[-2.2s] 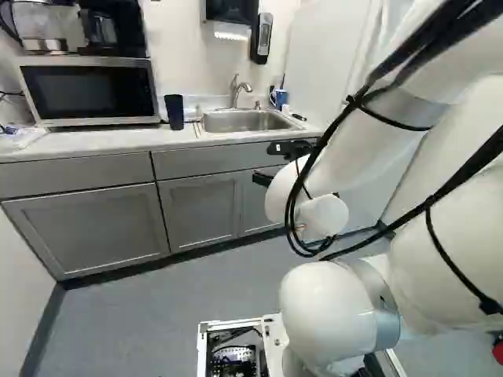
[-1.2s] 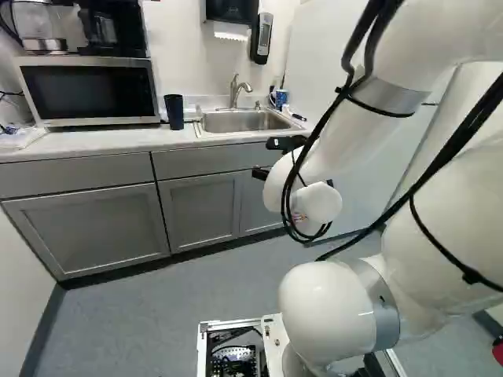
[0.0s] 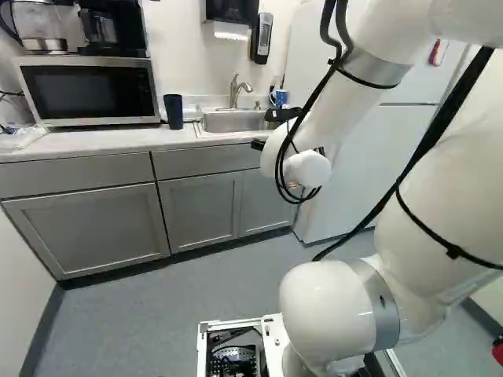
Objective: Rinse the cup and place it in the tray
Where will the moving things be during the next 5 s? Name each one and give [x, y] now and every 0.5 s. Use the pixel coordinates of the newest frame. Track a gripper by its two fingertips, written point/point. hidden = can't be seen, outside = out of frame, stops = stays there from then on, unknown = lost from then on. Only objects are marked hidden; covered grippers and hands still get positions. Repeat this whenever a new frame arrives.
black robot gripper: [255, 145]/[297, 143] [255, 135]/[297, 134] [255, 126]/[298, 124] [255, 119]/[298, 117] [255, 113]/[298, 111] [255, 106]/[299, 105] [255, 100]/[299, 98] [255, 94]/[299, 92] [256, 86]/[300, 85] [256, 78]/[301, 77] [257, 71]/[301, 71]

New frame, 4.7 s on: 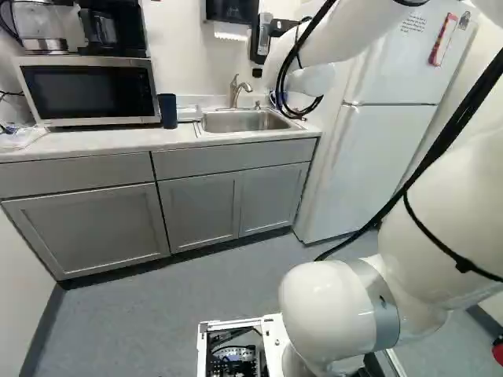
dark blue cup: [167, 111] [167, 111] [167, 111] [167, 111] [167, 111] [163, 112] [157, 113] [157, 114] [171, 113] [189, 113] [206, 114]
metal faucet handle: [234, 81] [234, 81] [234, 81] [234, 81] [234, 81] [232, 81] [229, 80] [232, 81] [248, 83] [269, 84] [291, 86]
black robot gripper: [256, 75]/[301, 75] [257, 68]/[302, 68] [257, 61]/[302, 61] stops

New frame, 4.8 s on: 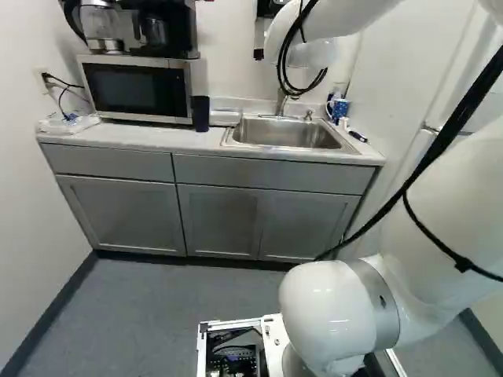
dark blue cup: [200, 114] [214, 114] [219, 116] [211, 117] [206, 118] stops
metal faucet handle: [284, 86] [303, 88] [312, 89] [308, 90] stops
black robot gripper: [258, 57]/[303, 57] [258, 57]/[303, 57] [258, 57]/[303, 57] [258, 57]/[303, 57] [258, 57]/[303, 57] [259, 58]/[304, 58] [263, 61]/[307, 63] [270, 68]/[312, 70] [276, 76]/[315, 77] [279, 82]/[316, 84] [278, 85]/[313, 87]

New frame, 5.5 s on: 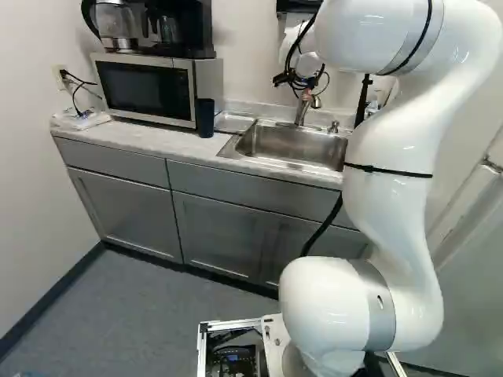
black robot gripper: [275, 85]/[309, 87] [275, 82]/[308, 84] [276, 78]/[309, 81] [278, 78]/[312, 80] [285, 80]/[320, 82] [292, 82]/[330, 86] [297, 93]/[335, 97] [302, 103]/[340, 108] [302, 113]/[340, 118] [300, 123]/[340, 128] [291, 125]/[330, 129]

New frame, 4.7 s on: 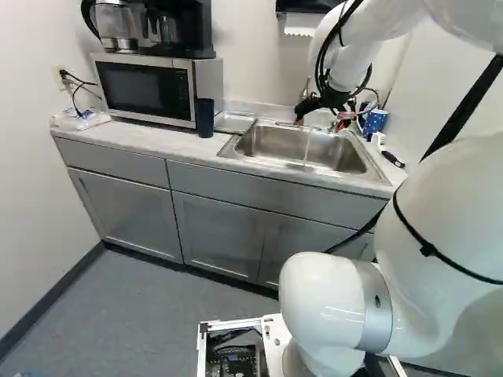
black robot gripper: [299, 125]/[338, 130] [286, 125]/[325, 129] [273, 125]/[311, 127] [260, 124]/[299, 125] [247, 124]/[284, 124] [233, 124]/[270, 123] [219, 123]/[256, 120] [208, 122]/[245, 119] [202, 124]/[239, 121] [199, 126]/[235, 122] [196, 126]/[232, 123]

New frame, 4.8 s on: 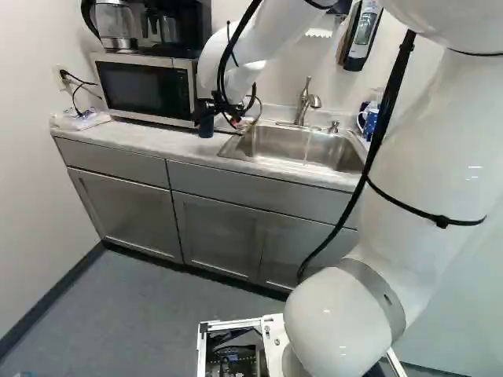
black robot gripper: [196, 126]/[233, 123] [195, 125]/[231, 122] [194, 123]/[229, 121] [193, 122]/[228, 119] [195, 122]/[229, 119] [195, 122]/[228, 119] [192, 122]/[225, 119] [189, 122]/[222, 119] stops

